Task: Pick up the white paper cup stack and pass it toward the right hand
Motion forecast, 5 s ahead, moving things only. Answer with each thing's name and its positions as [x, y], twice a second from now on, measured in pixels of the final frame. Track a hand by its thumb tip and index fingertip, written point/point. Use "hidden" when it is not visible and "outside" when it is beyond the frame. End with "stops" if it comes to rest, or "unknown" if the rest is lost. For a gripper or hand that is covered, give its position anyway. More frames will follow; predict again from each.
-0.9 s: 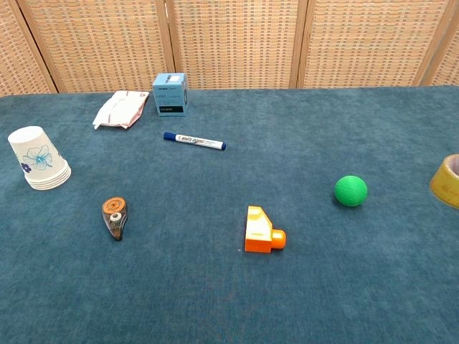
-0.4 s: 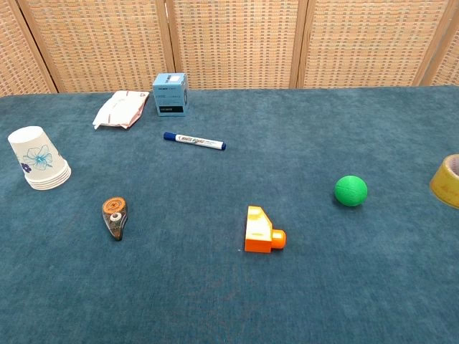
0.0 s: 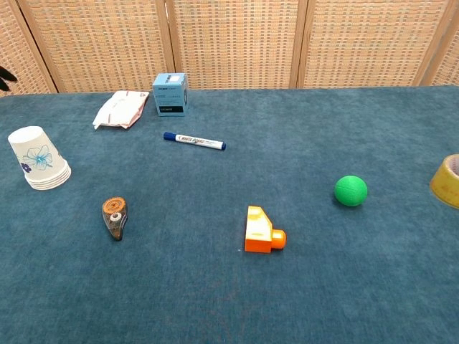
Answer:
white floral paper cup stack: [40, 159] [40, 159] [40, 159] [36, 137] [93, 80] [209, 61] [269, 69] [279, 79] [283, 84] [285, 84] [286, 87]
single white floral paper cup: [38, 155] [38, 155] [38, 155] [32, 132] [83, 76] [199, 61] [258, 68] [267, 78] [272, 84] [274, 87] [275, 90]
left robot hand: [0, 129]/[16, 80] [22, 156]/[52, 109] [29, 157]/[47, 127] [23, 133]/[27, 105] [64, 71]/[63, 50] [179, 50]/[178, 44] [241, 56]/[238, 57] [251, 66]/[247, 64] [256, 76]/[251, 73] [258, 83]/[253, 80] [259, 85]/[253, 82]
right robot hand: outside outside outside outside outside outside [417, 71]/[391, 18] [342, 80]/[310, 37] [309, 78]/[277, 47] [309, 75]/[286, 51] [311, 77]/[296, 59]

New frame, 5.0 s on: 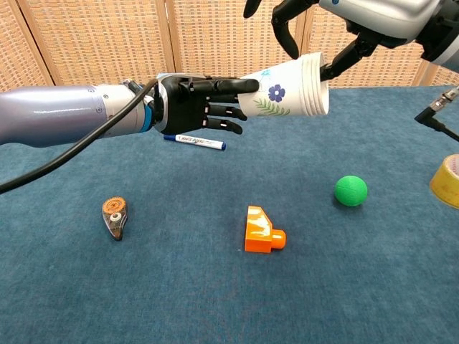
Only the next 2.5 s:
white floral paper cup stack: [286, 87] [283, 87] [307, 77] [345, 95] [368, 120] [369, 140]
single white floral paper cup: [275, 90] [270, 88] [260, 90] [181, 97] [108, 115] [70, 137]
left robot hand: [259, 85]/[253, 82] [255, 81]/[249, 78] [243, 87]/[237, 83] [165, 92]/[166, 78] [94, 111]/[101, 90] [58, 134]/[68, 112]
right robot hand: [311, 77]/[296, 59] [308, 77]/[303, 64] [326, 67]/[318, 53] [369, 84]/[362, 75] [391, 108]/[385, 103] [385, 129]/[380, 125]

